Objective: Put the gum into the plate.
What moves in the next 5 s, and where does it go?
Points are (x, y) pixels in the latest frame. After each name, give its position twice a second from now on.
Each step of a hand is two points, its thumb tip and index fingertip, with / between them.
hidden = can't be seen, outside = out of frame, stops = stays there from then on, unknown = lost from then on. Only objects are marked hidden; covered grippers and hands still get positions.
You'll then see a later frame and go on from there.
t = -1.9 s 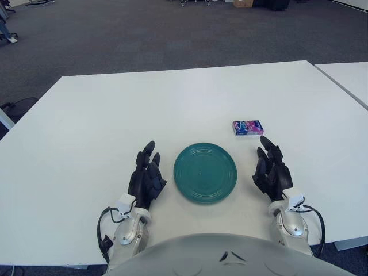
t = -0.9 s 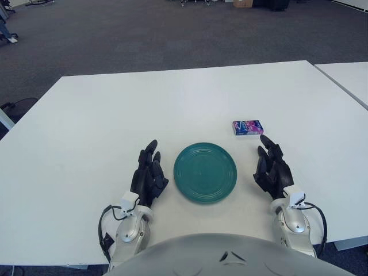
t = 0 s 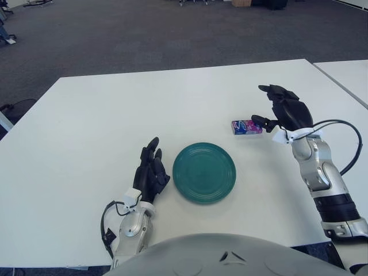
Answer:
right robot hand: (252, 117)/(259, 87) (243, 116)/(245, 85) (239, 123)/(235, 94) (239, 132)/(234, 106) (242, 140)/(239, 115) (245, 138)/(244, 116) (245, 135)/(245, 114) (244, 132)/(245, 113) (244, 131)/(245, 112) stops

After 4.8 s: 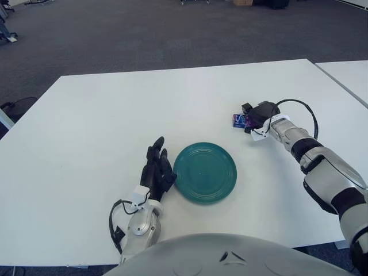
blue and pink gum pack: (247, 121) (250, 121) (252, 121) (253, 117) (249, 100) (235, 92) (222, 106) (214, 124) (206, 140) (205, 154) (207, 164)
left robot hand: (165, 150)/(163, 137) (162, 148)/(158, 137) (160, 146)/(155, 136) (158, 145)/(154, 134) stops
right robot hand: (246, 131)/(245, 112) (248, 130)/(248, 112) (250, 129)/(251, 111) (252, 126)/(253, 108) (249, 110)/(250, 90) (237, 102)/(234, 82) (227, 116)/(217, 96) (220, 133)/(206, 113) (215, 149)/(196, 129) (215, 162)/(194, 141) (217, 170)/(193, 149)

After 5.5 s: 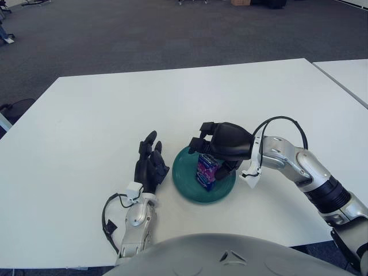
left robot hand: (159, 142)/(155, 132) (158, 141)/(154, 131) (156, 141)/(153, 131) (156, 141)/(153, 132) (157, 144)/(154, 134) (161, 148)/(157, 137) (164, 150)/(159, 139) (164, 152)/(159, 140) (164, 152)/(160, 141) (163, 154)/(159, 142) (160, 154)/(156, 143)
right robot hand: (217, 177)/(190, 151) (217, 177)/(179, 144) (217, 175)/(179, 141) (217, 161)/(188, 123) (223, 145)/(201, 108) (234, 138)/(217, 107) (242, 136)/(233, 114) (236, 138)/(239, 126) (237, 142)/(243, 129) stops

